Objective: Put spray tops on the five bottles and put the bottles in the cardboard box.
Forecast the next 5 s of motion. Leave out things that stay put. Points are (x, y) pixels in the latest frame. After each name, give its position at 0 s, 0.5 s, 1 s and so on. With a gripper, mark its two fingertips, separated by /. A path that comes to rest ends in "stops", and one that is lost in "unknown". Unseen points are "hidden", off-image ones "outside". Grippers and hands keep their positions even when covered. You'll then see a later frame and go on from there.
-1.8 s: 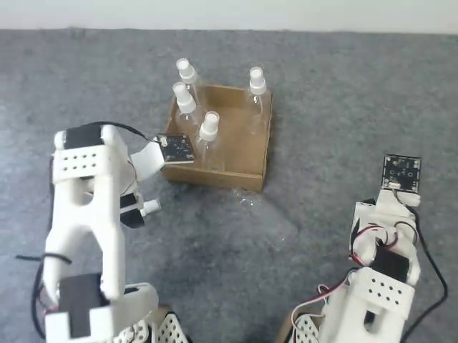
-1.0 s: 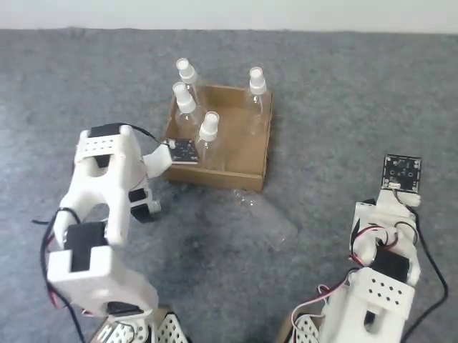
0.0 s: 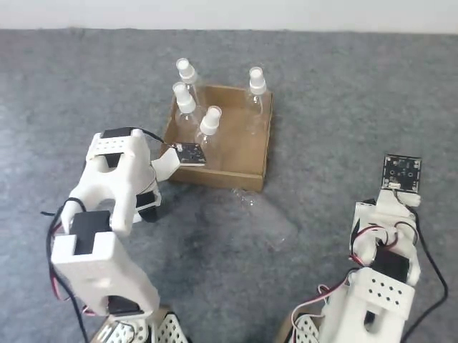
white spray top with tube: (136, 217) (129, 215) (118, 217) (100, 210) hidden hidden hidden (82, 190) (76, 191) stops
left gripper: (148, 208)/(153, 221) (137, 206)/(142, 218) (128, 208)/(134, 220) (109, 200)/(116, 210) (100, 192)/(110, 197) (92, 183)/(104, 183) (82, 177)/(97, 172) (72, 177)/(86, 170) (65, 179)/(80, 172) stops
right gripper: (364, 202)/(374, 199) (364, 202)/(374, 199) (362, 204)/(373, 201) (362, 204)/(372, 201) (360, 204)/(371, 201) (358, 204)/(369, 201) (352, 205)/(363, 201) (332, 207)/(341, 201) (307, 222)/(316, 213) (279, 229)/(291, 214) (269, 232)/(285, 215)

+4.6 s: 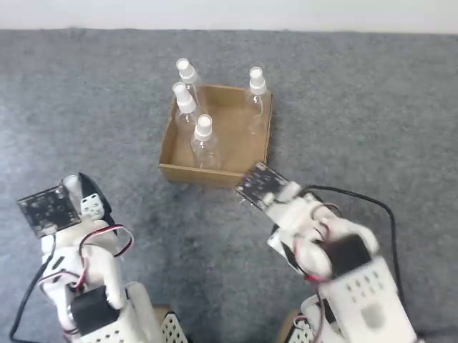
right gripper: (273, 230)/(286, 214) (268, 232)/(285, 215) (262, 234)/(283, 216) (257, 236)/(282, 217) (255, 236)/(282, 215) (250, 233)/(278, 211) (245, 229)/(274, 206) (244, 226)/(270, 205) (236, 231)/(261, 208) (223, 238)/(249, 212) (215, 241)/(240, 210)

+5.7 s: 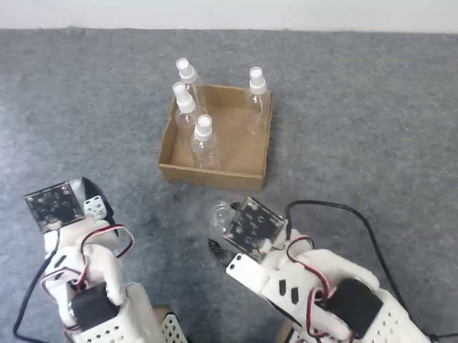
white spray top with tube: (79, 193) (79, 192) (91, 185) (106, 176) (113, 170) (114, 165) (116, 161) (121, 160) (129, 161) (137, 163) (156, 162)
clear plastic bottle: (229, 233) (227, 229) (227, 222) (229, 215) (229, 211) (227, 210) (225, 209) (222, 212) (219, 217) (216, 223) (215, 224)
left gripper: (67, 182)/(82, 177) (67, 181)/(82, 175) (80, 171)/(97, 167) (96, 160)/(114, 157) (100, 152)/(121, 150) (97, 147)/(119, 145) (94, 143)/(117, 141) (96, 141)/(121, 140) (103, 142)/(128, 142) (110, 143)/(135, 143) (134, 140)/(157, 140)
right gripper: (208, 239)/(231, 204) (204, 234)/(228, 200) (206, 225)/(230, 193) (208, 216)/(234, 186) (209, 212)/(234, 183) (207, 211)/(233, 183) (205, 210)/(231, 183) (202, 213)/(227, 185) (197, 217)/(220, 189) (192, 222)/(214, 192) (191, 223)/(213, 193)

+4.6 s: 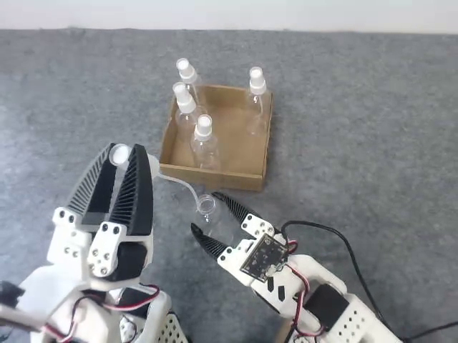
white spray top with tube: (139, 163) (161, 161) (177, 167) (191, 174) (200, 179) (208, 184) (214, 188) (213, 187) (217, 183) (221, 179) (228, 173)
clear plastic bottle: (215, 224) (215, 224) (215, 224) (217, 223) (219, 220) (222, 218) (225, 216) (225, 216) (228, 213) (231, 209) (236, 204)
left gripper: (112, 143)/(136, 144) (140, 139)/(163, 139) (163, 144)/(186, 148) (184, 151)/(205, 157) (194, 155)/(217, 164) (202, 159)/(228, 170) (203, 161)/(232, 172) (177, 152)/(209, 159) (184, 161)/(216, 170) (194, 171)/(225, 184) (196, 175)/(225, 189)
right gripper: (191, 223)/(213, 193) (191, 223)/(213, 193) (191, 223)/(213, 193) (192, 222)/(213, 191) (195, 220)/(217, 189) (198, 217)/(222, 187) (200, 215)/(226, 185) (199, 214)/(224, 185) (202, 212)/(227, 182) (207, 208)/(232, 178) (212, 203)/(239, 173)

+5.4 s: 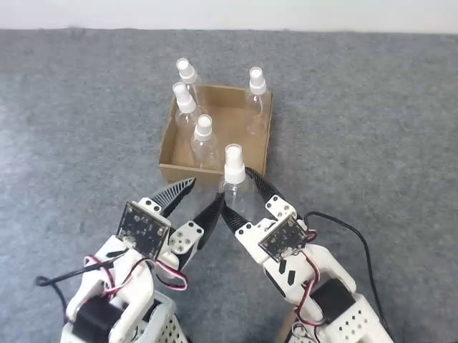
white spray top with tube: (235, 167) (248, 159) (260, 151) (273, 142) (275, 153) (276, 164) (279, 171) (285, 165) (292, 160) (286, 147) (273, 129)
clear plastic bottle: (239, 198) (240, 190) (241, 182) (243, 174) (237, 172) (232, 170) (230, 168) (242, 164) (254, 161) (256, 154) (253, 146)
left gripper: (196, 178)/(224, 191) (200, 181)/(230, 197) (204, 184)/(235, 203) (208, 187)/(241, 209) (200, 182)/(235, 201) (192, 177)/(228, 194) (177, 170)/(214, 183) (133, 162)/(169, 161) (89, 153)/(123, 139) (70, 149)/(104, 130) (67, 149)/(101, 129)
right gripper: (218, 195)/(245, 167) (223, 185)/(256, 160) (228, 175)/(266, 153) (233, 164)/(277, 146) (230, 167)/(271, 147) (228, 170)/(265, 148) (228, 171)/(262, 149) (238, 165)/(272, 145) (248, 160)/(283, 141) (248, 151)/(283, 134) (241, 141)/(276, 125)

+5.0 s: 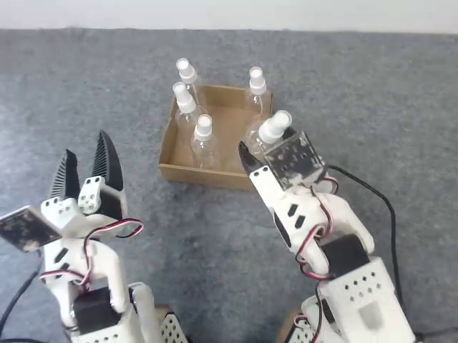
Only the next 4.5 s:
white spray top with tube: (273, 129) (260, 123) (252, 122) (249, 123) (248, 124) (243, 124) (242, 121) stops
right gripper: (241, 141)/(276, 125) (234, 140)/(268, 124) (230, 142)/(263, 126) (229, 144)/(260, 128) (228, 145)/(259, 128) (226, 147)/(255, 128) (225, 144)/(254, 126) (226, 137)/(257, 120) stops

